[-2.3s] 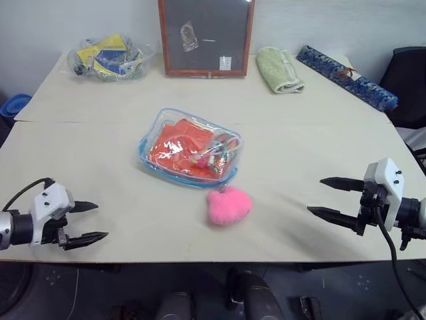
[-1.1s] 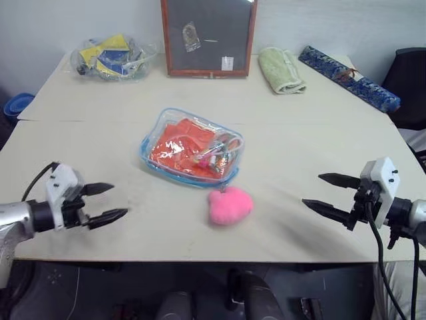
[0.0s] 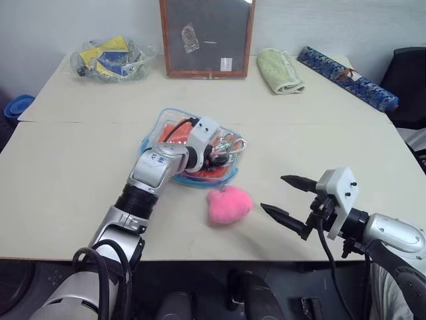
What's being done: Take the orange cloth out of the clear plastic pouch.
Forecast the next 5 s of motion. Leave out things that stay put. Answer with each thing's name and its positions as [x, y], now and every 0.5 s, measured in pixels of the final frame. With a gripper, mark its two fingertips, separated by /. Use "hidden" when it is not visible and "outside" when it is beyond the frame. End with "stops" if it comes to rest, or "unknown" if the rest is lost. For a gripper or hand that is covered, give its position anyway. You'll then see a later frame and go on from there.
clear plastic pouch with blue trim: [191, 148] [184, 149] [189, 148] [191, 148] [190, 148] [189, 148] [192, 154] [193, 159] [196, 156] [199, 149] [199, 149]
orange cloth: [192, 149] [186, 150] [190, 150] [192, 149] [191, 149] [190, 149] [192, 154] [194, 159] [196, 156] [200, 149] [200, 149]
pink plush keychain: [229, 205] [224, 205] [228, 205] [229, 205] [229, 205] [229, 205] [231, 205] [240, 202] [246, 200] [246, 199] [234, 199]
small bagged sewing kit: [221, 151] [155, 128] [65, 169] [45, 184] hidden hidden [43, 186] stops
left gripper: [225, 154]/[228, 159] [157, 131]/[159, 135] [74, 172]/[76, 175] [23, 160]/[51, 172] [83, 146]/[99, 168] [153, 140]/[150, 166] [159, 165]/[158, 174] [166, 181]/[167, 185] [172, 175]/[174, 187] [177, 161]/[179, 187] [182, 166]/[185, 197]
right gripper: [280, 177]/[260, 204] [259, 175]/[246, 208] [241, 176]/[235, 211] [240, 176]/[235, 210] [248, 176]/[239, 209] [257, 178]/[244, 209] [262, 181]/[248, 212] [263, 184]/[251, 216] [264, 187]/[251, 218] [265, 188]/[252, 218] [249, 200]/[242, 215]

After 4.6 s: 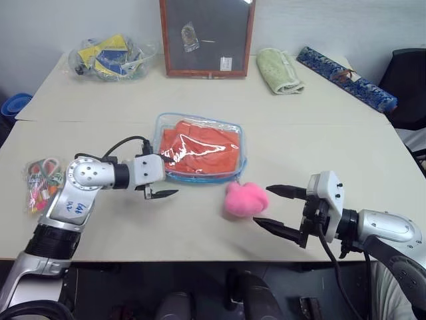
clear plastic pouch with blue trim: [199, 149] [199, 149] [199, 149] [198, 149] [197, 148] [192, 146] [188, 145] [184, 144] [181, 142] [196, 143] [212, 147]
orange cloth: [200, 149] [200, 149] [200, 149] [199, 149] [198, 148] [194, 147] [191, 145] [187, 144] [184, 143] [198, 145] [214, 149]
pink plush keychain: [246, 199] [231, 199] [230, 198] [236, 198] [231, 197] [224, 195] [222, 195] [221, 196] [220, 196] [204, 193] [186, 175]
left gripper: [175, 161]/[179, 191] [184, 168]/[187, 199] [205, 175]/[203, 206] [222, 180]/[217, 208] [222, 188]/[219, 205] [220, 193]/[216, 202] [218, 194]/[215, 203] [217, 194]/[214, 203] [216, 195]/[214, 204] [198, 189]/[199, 200] [172, 172]/[176, 177]
right gripper: [266, 188]/[253, 218] [245, 203]/[240, 214] [245, 203]/[244, 206] [251, 191]/[250, 195] [247, 174]/[244, 182] [238, 163]/[237, 175] [228, 164]/[228, 176] [218, 164]/[218, 177] [209, 168]/[210, 176] [226, 173]/[227, 177] [240, 179]/[239, 183]

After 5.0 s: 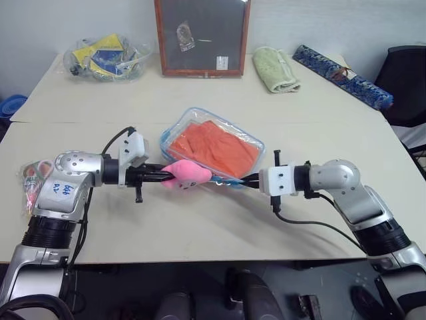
clear plastic pouch with blue trim: [212, 147] [214, 145] [216, 145] [217, 145] [218, 145] [220, 147] [233, 169] [232, 179] stops
orange cloth: [214, 149] [215, 147] [216, 147] [217, 147] [219, 147] [222, 149] [234, 171] [233, 180] [236, 183] stops
pink plush keychain: [186, 175] [178, 176] [180, 175] [182, 174] [184, 176] [185, 179] [143, 169] [142, 182] [156, 169] [158, 166] [158, 165]
left gripper: [172, 172]/[176, 177] [170, 170]/[174, 178] [172, 169]/[177, 176] [175, 168]/[181, 175] [178, 169]/[183, 177] [177, 171]/[182, 179] [134, 163]/[139, 169] [133, 173]/[142, 184] [126, 114]/[138, 130] [174, 161]/[169, 184] [192, 184]/[187, 196]
right gripper: [240, 179]/[239, 183] [248, 168]/[246, 189] [236, 168]/[234, 186] [229, 166]/[227, 183] [230, 173]/[226, 189] [235, 182]/[234, 186] [263, 207]/[263, 211] [267, 204]/[270, 221] [274, 179]/[265, 212] [272, 182]/[259, 216] [274, 191]/[259, 224]

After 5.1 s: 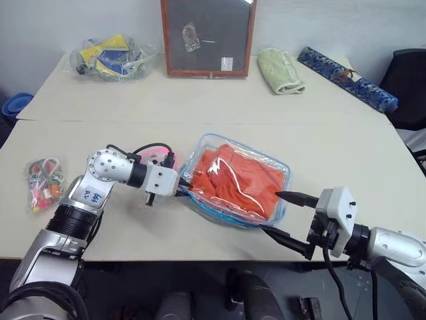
clear plastic pouch with blue trim: [235, 181] [248, 175] [253, 174] [254, 174] [254, 175] [254, 174] [254, 172] [255, 171] [256, 168] [232, 156] [240, 168]
orange cloth: [237, 182] [247, 176] [252, 175] [252, 175] [252, 175] [252, 174] [252, 173] [253, 187] [258, 257] [297, 217] [367, 187]
pink plush keychain: [158, 165] [172, 175] [186, 183] [186, 183] [186, 184] [186, 184] [187, 185] [188, 185] [182, 170] [176, 195] [176, 203]
left gripper: [193, 186]/[190, 195] [211, 177]/[214, 181] [222, 185]/[225, 189] [223, 185]/[226, 189] [224, 186]/[227, 190] [224, 186]/[228, 190] [225, 184]/[228, 189] [222, 176]/[226, 180] [210, 149]/[212, 151] [200, 175]/[202, 179] [202, 183]/[204, 187]
right gripper: [274, 193]/[259, 225] [274, 196]/[262, 218] [262, 191]/[257, 199] [256, 192]/[249, 203] [250, 193]/[241, 207] [256, 188]/[249, 203] [259, 187]/[256, 196] [261, 200]/[260, 204] [274, 262]/[273, 265] [326, 217]/[325, 221] [365, 193]/[363, 196]

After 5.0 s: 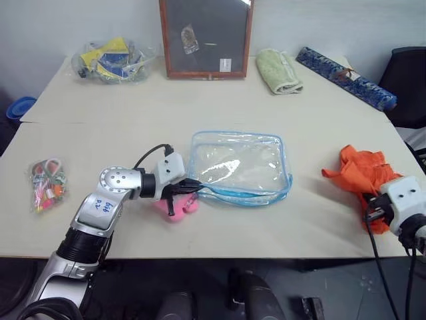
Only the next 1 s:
left gripper: [202, 183]/[204, 187] [205, 182]/[208, 191] [160, 155]/[166, 176]
right gripper: [365, 193]/[363, 196] [356, 189]/[341, 198] [403, 192]/[374, 210]

